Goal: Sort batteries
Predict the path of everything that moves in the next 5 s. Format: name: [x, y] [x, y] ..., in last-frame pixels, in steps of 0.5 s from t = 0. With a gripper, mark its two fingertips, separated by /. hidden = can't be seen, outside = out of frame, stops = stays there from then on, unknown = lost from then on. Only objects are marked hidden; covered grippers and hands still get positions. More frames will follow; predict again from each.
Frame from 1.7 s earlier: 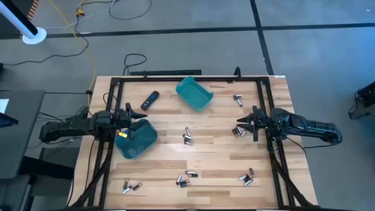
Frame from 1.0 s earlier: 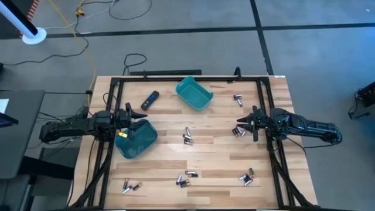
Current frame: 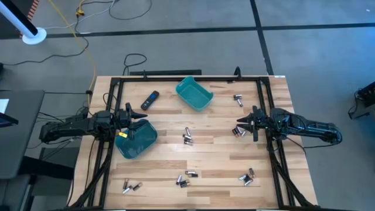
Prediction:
dark teal bin: [136, 139] [136, 139] [136, 139] [136, 139] [136, 139] [136, 139] [136, 139] [143, 132] [150, 125] [158, 118] [168, 104]
robot's left gripper: [148, 117]/[148, 121] [148, 117]/[148, 121] [148, 116]/[148, 120] [146, 112]/[146, 115] [146, 109]/[147, 112] [137, 117]/[139, 121] [132, 125]/[135, 128] [129, 130]/[132, 132] [137, 134]/[138, 134] [148, 120]/[148, 120] [160, 106]/[160, 106]

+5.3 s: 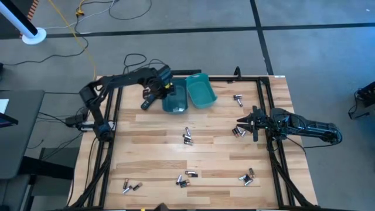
dark teal bin: [175, 96] [174, 98] [174, 101] [173, 104] stops
robot's left gripper: [165, 98]/[165, 98] [165, 96]/[165, 96] [163, 103]/[163, 103] [161, 106]/[162, 106] [159, 105]/[163, 105] [157, 98]/[161, 98] [158, 95]/[160, 98] [161, 104]/[163, 106] [163, 126]/[166, 129] [160, 136]/[162, 138] [146, 126]/[148, 128]
robot's right gripper: [237, 125]/[237, 121] [237, 125]/[237, 121] [237, 125]/[237, 121] [237, 125]/[237, 121] [237, 125]/[237, 121] [237, 125]/[237, 121] [237, 125]/[237, 121] [237, 125]/[237, 121] [237, 124]/[237, 121] [234, 104]/[236, 101] [223, 94]/[227, 94]

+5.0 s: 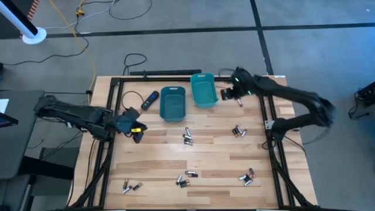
light teal bin: [204, 90] [204, 90] [205, 90] [206, 91] [206, 93] [206, 97] [205, 102] stops
robot's right gripper: [223, 94]/[227, 94] [212, 88]/[216, 88] [212, 93]/[216, 93] [216, 90]/[220, 89] [217, 97]/[218, 97] [214, 110]/[214, 110] [216, 109]/[216, 109] [215, 110]/[218, 109] [215, 104]/[220, 104] [230, 101]/[235, 100] [238, 102]/[243, 101]

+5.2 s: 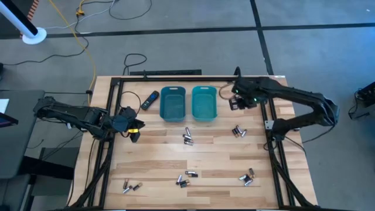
robot's left gripper: [145, 123]/[146, 125] [144, 121]/[146, 125] [143, 129]/[147, 132] [140, 147]/[145, 149] [128, 170]/[134, 172] [122, 178]/[128, 180] [122, 180]/[129, 181] [121, 181]/[127, 182] [121, 181]/[128, 182] [125, 176]/[126, 176] [137, 152]/[139, 152]
robot's right gripper: [240, 108]/[245, 107] [240, 126]/[245, 125] [241, 132]/[245, 131] [242, 139]/[247, 137] [243, 143]/[247, 141] [240, 147]/[244, 144] stops

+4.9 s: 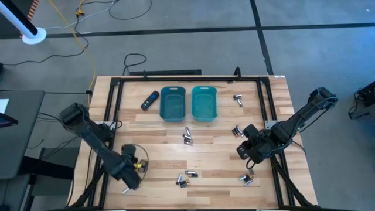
robot's left gripper: [132, 159]/[134, 159] [155, 118]/[155, 118] [168, 97]/[169, 98] [174, 103]/[175, 104] [176, 105]/[176, 106] [175, 104]/[176, 107] [174, 102]/[176, 106] [170, 97]/[173, 100] [151, 132]/[154, 135] [130, 165]/[134, 169] [127, 184]/[130, 188]
robot's right gripper: [240, 146]/[244, 143] [234, 145]/[238, 143] [229, 143]/[233, 142] [227, 140]/[232, 140] [227, 139]/[232, 139] [227, 139]/[232, 139] [227, 139]/[232, 139] [225, 142]/[229, 140] [226, 150]/[230, 148] [228, 154]/[231, 151] [229, 156]/[232, 152]

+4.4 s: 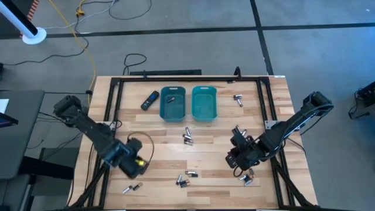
robot's left gripper: [134, 160]/[138, 163] [128, 182]/[132, 186] [125, 187]/[128, 191] [123, 190]/[126, 194] [122, 188]/[123, 189] [138, 161]/[139, 162] [172, 122]/[172, 123] [203, 98]/[204, 99] [201, 107]/[202, 108] [201, 104]/[201, 108] [201, 100]/[203, 105]
robot's right gripper: [228, 154]/[231, 151] [229, 156]/[232, 152] [229, 156]/[232, 152] [229, 156]/[232, 153] [229, 156]/[232, 153] [229, 156]/[232, 153] [228, 150]/[231, 147] [225, 144]/[229, 142] stops

